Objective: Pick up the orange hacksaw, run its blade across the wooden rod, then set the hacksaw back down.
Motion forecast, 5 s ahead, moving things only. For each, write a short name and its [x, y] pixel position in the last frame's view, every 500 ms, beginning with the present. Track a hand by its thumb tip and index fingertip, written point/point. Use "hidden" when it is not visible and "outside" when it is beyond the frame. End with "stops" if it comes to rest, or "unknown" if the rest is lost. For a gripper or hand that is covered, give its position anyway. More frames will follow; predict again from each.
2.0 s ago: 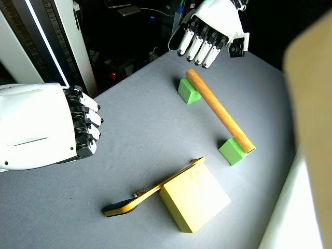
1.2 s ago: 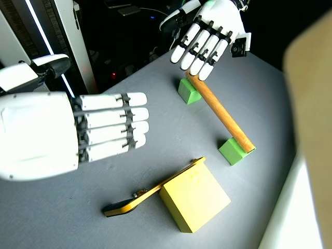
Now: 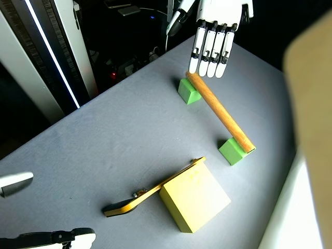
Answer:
orange hacksaw: [151, 190] [151, 190] [151, 190] [151, 190] [151, 190] [152, 189] [152, 189] [152, 189] [152, 189] [151, 182] [150, 170]
left robot hand: [33, 176]/[95, 235] [78, 184]/[132, 227] [96, 184]/[145, 226] [114, 184]/[159, 225] [132, 184]/[172, 224] [139, 181]/[178, 220] [142, 181]/[178, 216] [140, 183]/[175, 212] [139, 185]/[172, 209] [139, 183]/[163, 193] [138, 175]/[154, 173]
right robot hand: [169, 35]/[192, 72] [171, 27]/[196, 62] [167, 29]/[190, 64] [163, 30]/[185, 65] [159, 31]/[180, 66] [166, 42]/[189, 76] [169, 48]/[192, 80] [169, 48]/[191, 81] stops

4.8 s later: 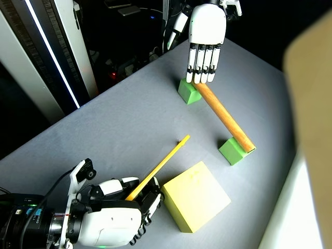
orange hacksaw: [150, 176] [151, 162] [164, 149] [188, 135] [204, 122] [210, 113] [217, 105] [220, 100] [216, 102] [204, 112] [184, 130]
left robot hand: [139, 180]/[154, 179] [138, 167]/[155, 165] [150, 155]/[168, 153] [174, 142]/[191, 140] [190, 130]/[207, 128] [197, 122]/[213, 120] [204, 114]/[218, 113] [207, 110]/[221, 109] [203, 110]/[218, 110] [189, 120]/[205, 120] [167, 136]/[185, 136]

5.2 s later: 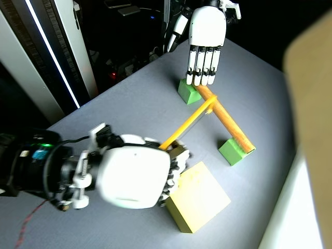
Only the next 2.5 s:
orange hacksaw: [175, 138] [144, 149] [142, 144] [143, 141] stops
left robot hand: [158, 142]/[177, 142] [131, 153]/[147, 152] [129, 146]/[146, 148] [133, 134]/[160, 154] [138, 118]/[182, 153] [138, 113]/[198, 139]
right robot hand: [169, 51]/[189, 85] [169, 52]/[189, 85] [170, 52]/[190, 85] [172, 50]/[191, 84] [166, 42]/[181, 77] [156, 29]/[160, 63]

